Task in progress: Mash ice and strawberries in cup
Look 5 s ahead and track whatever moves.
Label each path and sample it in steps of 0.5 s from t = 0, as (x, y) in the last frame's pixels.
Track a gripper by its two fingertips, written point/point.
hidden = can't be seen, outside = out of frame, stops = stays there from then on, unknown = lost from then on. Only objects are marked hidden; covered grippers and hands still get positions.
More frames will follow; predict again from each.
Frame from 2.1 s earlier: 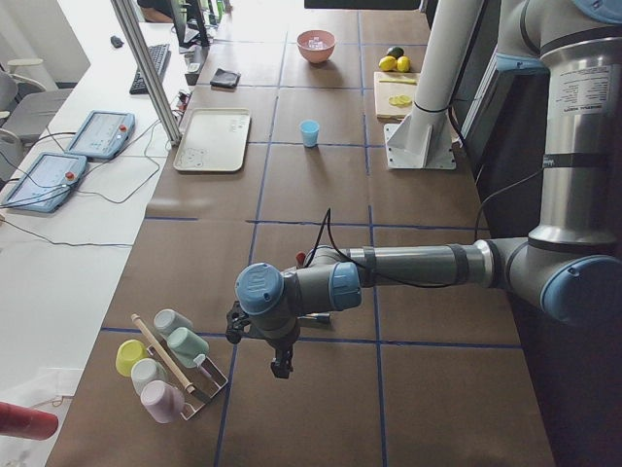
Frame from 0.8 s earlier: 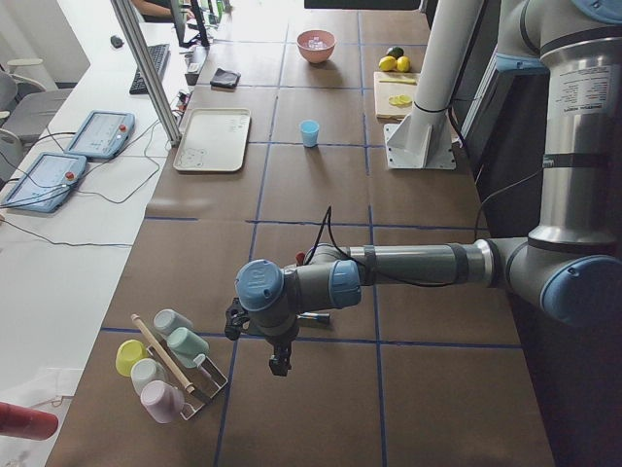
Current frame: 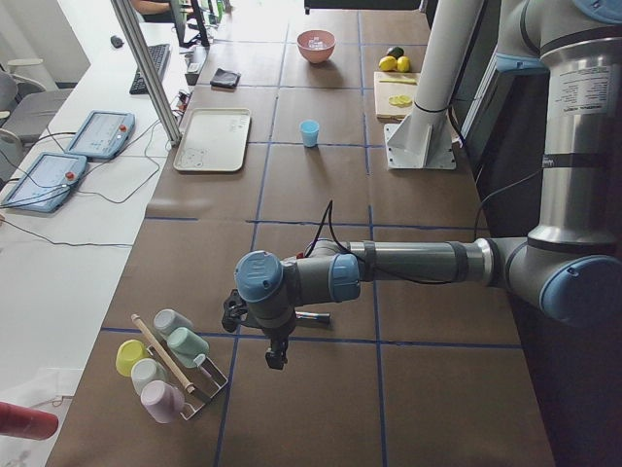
clear ice cube: (318, 46) (318, 46) (318, 46) (318, 46) (318, 46) (318, 46) (318, 44) (319, 41) (318, 49) (314, 66) (310, 84)
robot's left gripper: (284, 360)/(292, 324) (282, 358)/(290, 322) (281, 357)/(290, 321) (281, 357)/(290, 321) (280, 355)/(288, 319) (279, 352)/(287, 316) (278, 350)/(287, 314) (278, 349)/(286, 313) (276, 344)/(284, 308) (272, 334)/(281, 299) (270, 332)/(280, 297)
robot's right gripper: (307, 14)/(309, 7) (314, 30)/(317, 22) (318, 38)/(319, 32) (320, 45)/(321, 39) (320, 46)/(320, 40) (320, 49)/(319, 43) (319, 50)/(319, 44) (320, 46)/(319, 44) (317, 33)/(317, 31) (304, 41)/(304, 39) (308, 83)/(309, 80)

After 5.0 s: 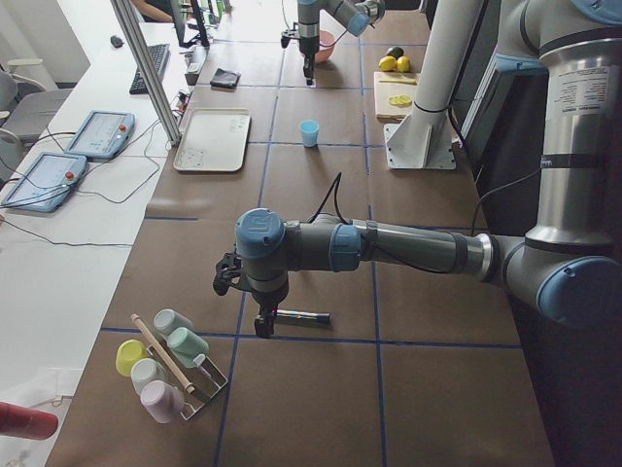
clear ice cube: (310, 85) (305, 111) (304, 122) (304, 123) hidden hidden hidden hidden hidden hidden hidden
robot's left gripper: (270, 332)/(280, 297) (269, 329)/(279, 294) (269, 328)/(279, 293) (269, 328)/(279, 293) (268, 326)/(279, 291) (268, 325)/(279, 291) (268, 325)/(279, 291) (268, 324)/(279, 290) (268, 322)/(279, 288) (269, 315)/(279, 281) (269, 313)/(278, 279)
robot's right gripper: (308, 83)/(309, 81) (304, 114)/(305, 111) (302, 123)/(303, 120) (303, 124)/(304, 120) (303, 124)/(304, 119) (302, 125)/(305, 116) (301, 125)/(305, 112) (299, 106)/(304, 94) (304, 56)/(306, 45) (312, 28)/(312, 19) (317, 33)/(316, 24)

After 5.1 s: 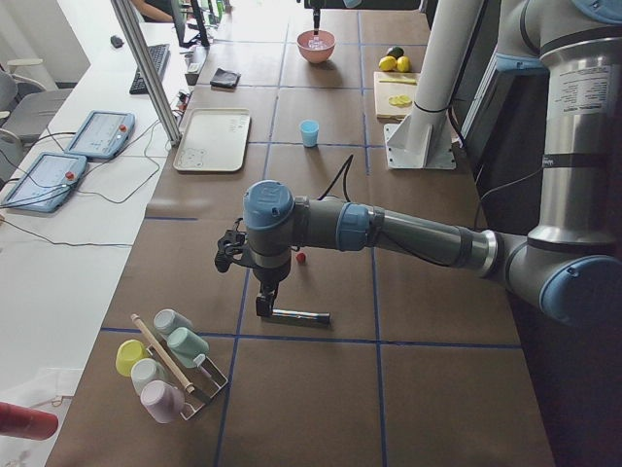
clear ice cube: (316, 45) (316, 45) (316, 45) (316, 45) (316, 45) (316, 45) (316, 45) (316, 44) (320, 35) (320, 38) (314, 62)
robot's right gripper: (316, 35)/(316, 26) (316, 38)/(316, 32) (317, 41)/(317, 34) (318, 43)/(318, 37) (317, 44)/(317, 37) (316, 44)/(316, 38) (317, 44)/(317, 38) (316, 44)/(316, 39) (318, 39)/(318, 37) (320, 28)/(320, 26) (305, 44)/(305, 42)

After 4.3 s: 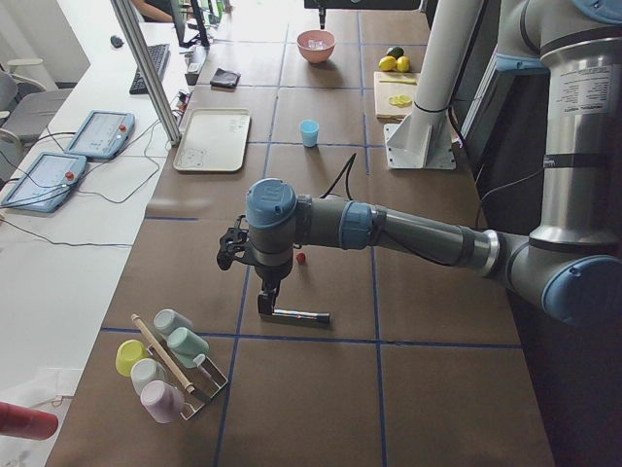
clear ice cube: (323, 29) (316, 53) (309, 77) (306, 98) (307, 117) (307, 121) hidden hidden hidden hidden hidden
robot's right gripper: (322, 31)/(322, 28) (310, 34)/(310, 31) (304, 68)/(305, 66) (305, 104)/(306, 101) (306, 120)/(308, 116) (307, 121)/(308, 118) (306, 123)/(309, 116) (305, 124)/(309, 112) (302, 115)/(307, 102) (308, 75)/(311, 63) (311, 44)/(312, 32)

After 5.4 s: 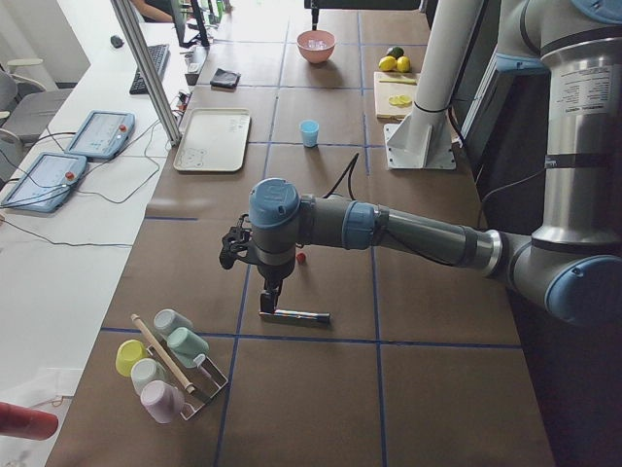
clear ice cube: (311, 46) (311, 46) (311, 46) (311, 46) (311, 46) (311, 46) (311, 46) (308, 46) (306, 47) (303, 48) (304, 72)
robot's right gripper: (314, 31)/(314, 21) (315, 38)/(314, 28) (315, 42)/(315, 33) (314, 45)/(314, 37) (312, 47)/(311, 39) (311, 47)/(311, 39) (312, 47)/(312, 40) (311, 45)/(311, 42) (311, 29)/(311, 26) (302, 41)/(302, 39) (305, 88)/(306, 85)

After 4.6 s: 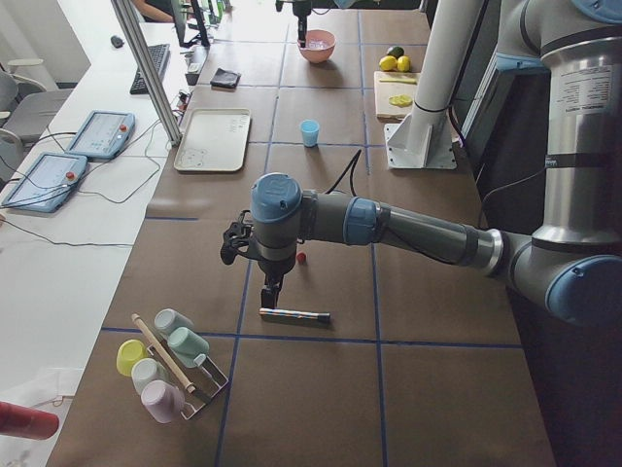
clear ice cube: (302, 48) (304, 78) (305, 108) (306, 124) hidden hidden hidden hidden hidden hidden hidden
robot's left gripper: (272, 305)/(282, 271) (272, 304)/(281, 270) (272, 304)/(281, 270) (272, 304)/(281, 270) (272, 304)/(281, 270) (272, 304)/(281, 270) (272, 303)/(280, 269) (272, 290)/(281, 259) (282, 251)/(287, 223) (292, 244)/(294, 220) (295, 259)/(296, 236)
robot's right gripper: (302, 48)/(303, 46) (305, 97)/(306, 94) (303, 122)/(305, 118) (305, 124)/(307, 120) (307, 123)/(308, 120) (306, 125)/(309, 118) (305, 126)/(310, 114) (306, 118)/(311, 105) (296, 89)/(299, 77) (286, 46)/(285, 34) (293, 26)/(291, 17)

